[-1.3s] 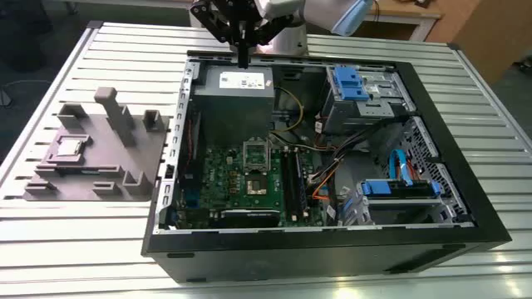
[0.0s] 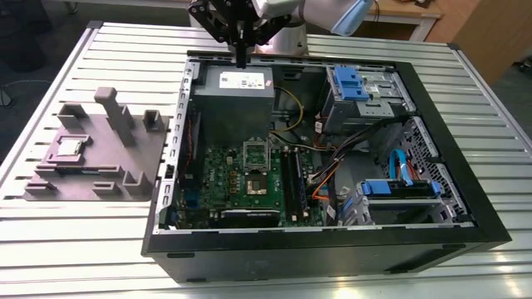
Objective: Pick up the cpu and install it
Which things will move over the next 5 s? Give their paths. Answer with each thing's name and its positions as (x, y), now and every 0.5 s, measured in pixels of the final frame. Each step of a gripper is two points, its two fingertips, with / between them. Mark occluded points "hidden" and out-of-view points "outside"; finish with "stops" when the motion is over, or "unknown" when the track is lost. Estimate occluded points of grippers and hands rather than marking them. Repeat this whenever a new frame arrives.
gripper: (243, 68)/(243, 68) (242, 68)/(242, 68) (241, 68)/(241, 68) (240, 68)/(240, 68) (239, 68)/(239, 68) (239, 68)/(238, 68) (232, 68)/(232, 68) (229, 68)/(229, 68) (227, 68)/(227, 68) stops

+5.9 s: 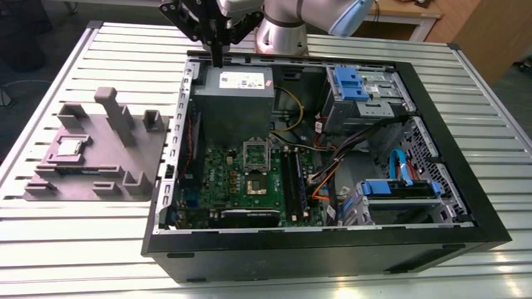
gripper: (220, 68)/(220, 68) (219, 68)/(219, 68) (217, 68)/(217, 68) (216, 68)/(216, 68) (215, 68)/(215, 68) (215, 68)/(215, 68) (214, 68)/(214, 68) (213, 68)/(213, 68) (212, 68)/(212, 68) (211, 68)/(211, 68) (208, 68)/(208, 68)

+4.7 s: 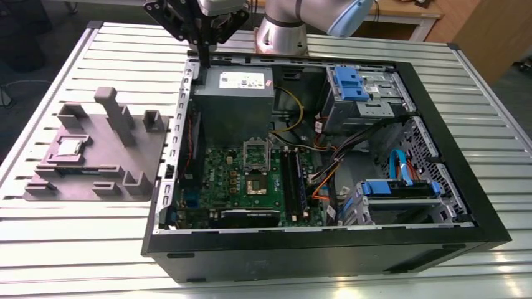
gripper: (209, 68)/(209, 68) (207, 68)/(207, 68) (207, 68)/(207, 68) (203, 68)/(203, 68) (202, 68)/(202, 68) (201, 68)/(201, 68) stops

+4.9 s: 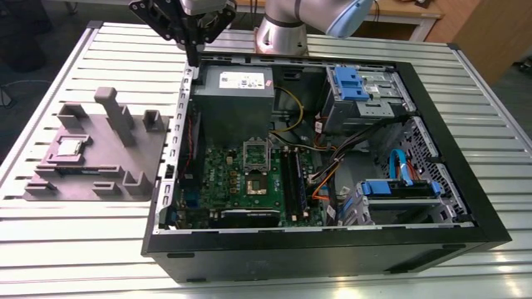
gripper: (197, 68)/(197, 68) (195, 68)/(195, 68) (194, 68)/(194, 68) (193, 68)/(193, 68) (192, 68)/(192, 68) (191, 68)/(191, 68) (190, 68)/(190, 68) (182, 68)/(182, 68) stops

